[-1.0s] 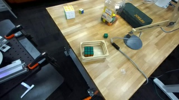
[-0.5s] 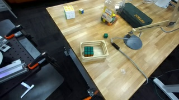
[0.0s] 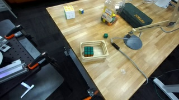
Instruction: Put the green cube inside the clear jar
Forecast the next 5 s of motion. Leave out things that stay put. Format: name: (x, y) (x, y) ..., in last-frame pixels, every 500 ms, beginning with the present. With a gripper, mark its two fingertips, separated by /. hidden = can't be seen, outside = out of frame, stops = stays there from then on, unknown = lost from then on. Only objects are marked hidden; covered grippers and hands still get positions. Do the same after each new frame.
black robot gripper: outside outside (104, 1)/(103, 0) outside (107, 15)/(105, 5) (108, 23)/(106, 12) (108, 26)/(106, 16) (108, 30)/(106, 20) (108, 34)/(107, 24) (108, 37)/(107, 28) (107, 39)/(106, 31)

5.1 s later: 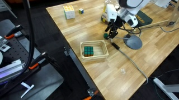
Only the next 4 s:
small green cube: (106, 36) (106, 35) (107, 34) (111, 23) (115, 14) hidden hidden hidden (117, 14)
black robot gripper: (107, 39)/(106, 31) (107, 37)/(106, 32) (108, 35)/(107, 32) (112, 24)/(111, 21) (115, 15)/(115, 12) outside outside outside outside

